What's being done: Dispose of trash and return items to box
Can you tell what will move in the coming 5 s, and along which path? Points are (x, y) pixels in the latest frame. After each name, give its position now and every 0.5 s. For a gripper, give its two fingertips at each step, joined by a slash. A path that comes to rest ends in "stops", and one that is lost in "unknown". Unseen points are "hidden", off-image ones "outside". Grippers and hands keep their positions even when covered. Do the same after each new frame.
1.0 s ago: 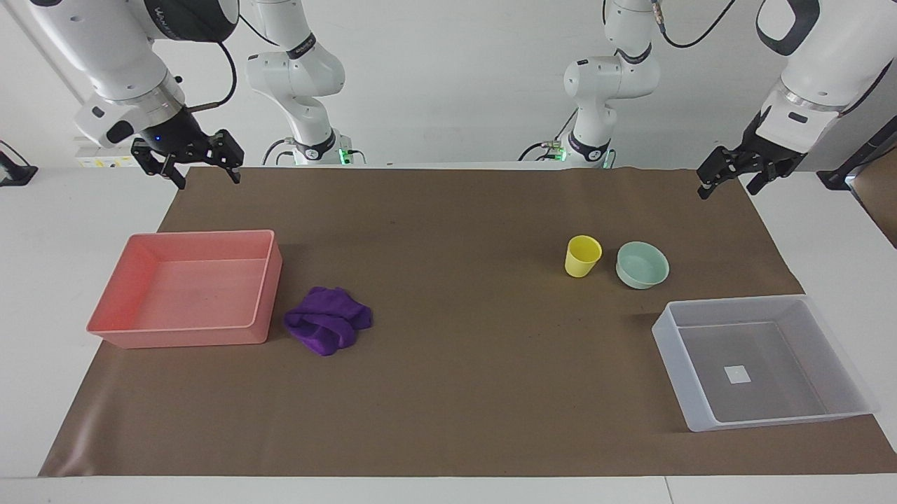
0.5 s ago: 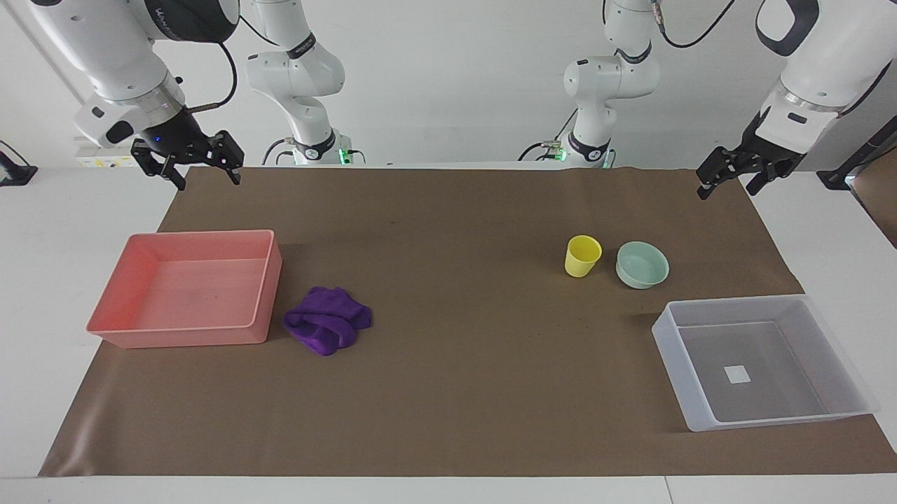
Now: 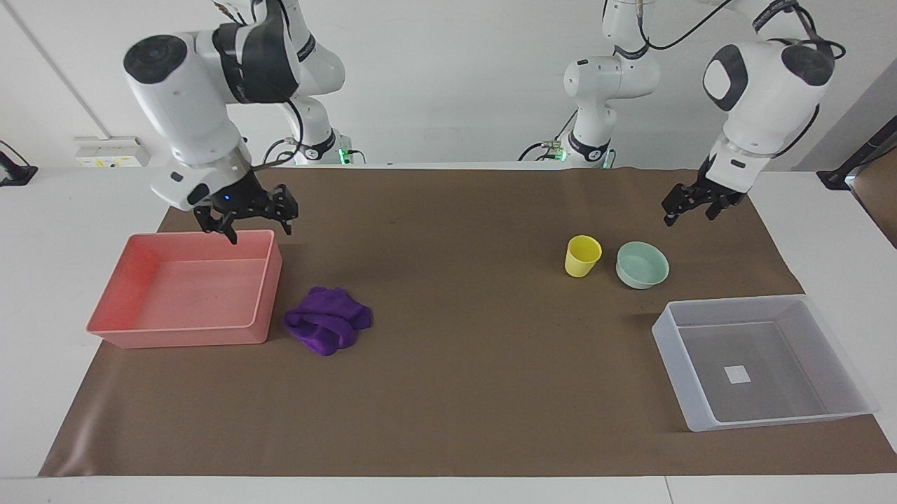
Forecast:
purple cloth: (328, 321) (328, 321) (330, 323) (326, 317) (300, 275) (217, 249) (212, 266) (226, 290) stops
pale green bowl: (642, 265) (642, 265) (640, 263) (647, 257) (712, 263) (743, 350) (733, 362) stops
yellow cup: (583, 256) (583, 256) (583, 256) (583, 256) (583, 256) (583, 256) (583, 256) (583, 256) (583, 256) (582, 254) (643, 253)
robot's left gripper: (666, 225)/(703, 218) (640, 244)/(671, 237) (644, 254)/(654, 252) (656, 250)/(658, 250) (732, 249)/(733, 249) (762, 343)/(763, 342) (759, 339)/(776, 330) (644, 244)/(680, 237) (584, 247)/(616, 241) (592, 249)/(599, 248) (649, 244)/(650, 244)
robot's right gripper: (245, 249)/(294, 241) (305, 308)/(347, 299) (315, 316)/(345, 309) (324, 309)/(328, 308) (293, 263)/(298, 262) (205, 234)/(210, 234) (206, 259)/(210, 259) (199, 269)/(223, 270) (209, 244)/(253, 245) (207, 194)/(256, 193) (197, 171)/(248, 168)

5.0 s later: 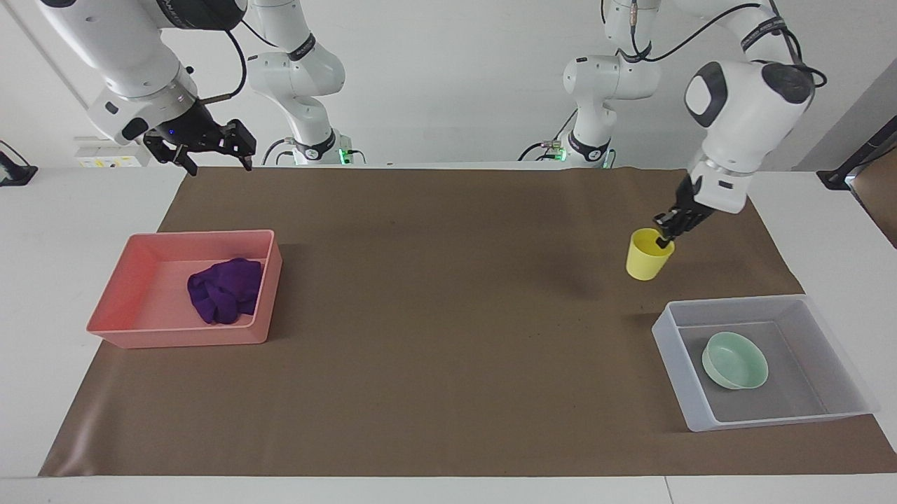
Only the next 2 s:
yellow cup: (649, 253) (772, 327) (748, 349) stops
robot's left gripper: (661, 245)/(662, 245) (779, 319)/(780, 318) (753, 336)/(757, 331) (728, 284)/(755, 268) (699, 187)/(743, 183)
robot's right gripper: (197, 171)/(248, 167) (182, 169)/(233, 167) (171, 162)/(222, 161) stops

